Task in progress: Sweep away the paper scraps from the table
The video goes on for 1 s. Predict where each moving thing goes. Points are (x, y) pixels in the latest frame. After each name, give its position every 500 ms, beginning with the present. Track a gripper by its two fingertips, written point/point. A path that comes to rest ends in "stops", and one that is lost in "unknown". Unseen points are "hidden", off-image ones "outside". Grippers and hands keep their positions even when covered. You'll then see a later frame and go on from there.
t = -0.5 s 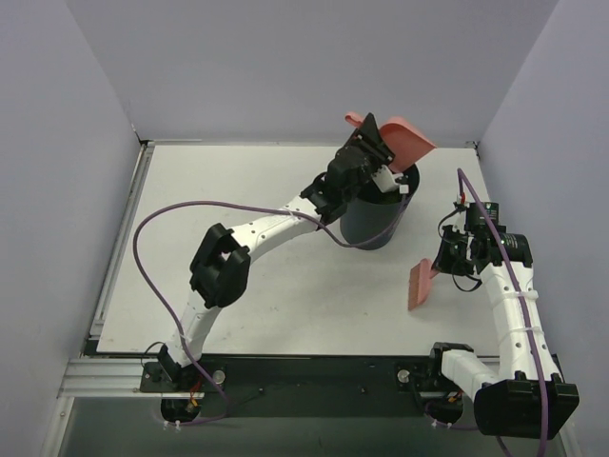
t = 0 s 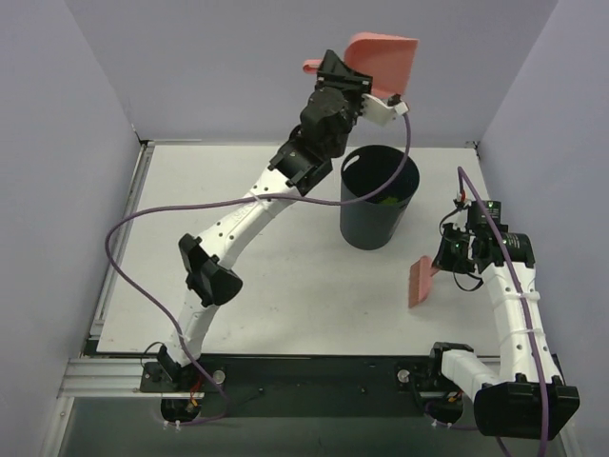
pink dustpan: (375, 66) (275, 160) (226, 208)
pink hand brush: (424, 279) (439, 258) (448, 249)
robot's left gripper: (329, 50)/(329, 62) (193, 169)/(203, 176) unknown
robot's right gripper: (434, 266)/(435, 266) (445, 242)/(446, 242) unknown

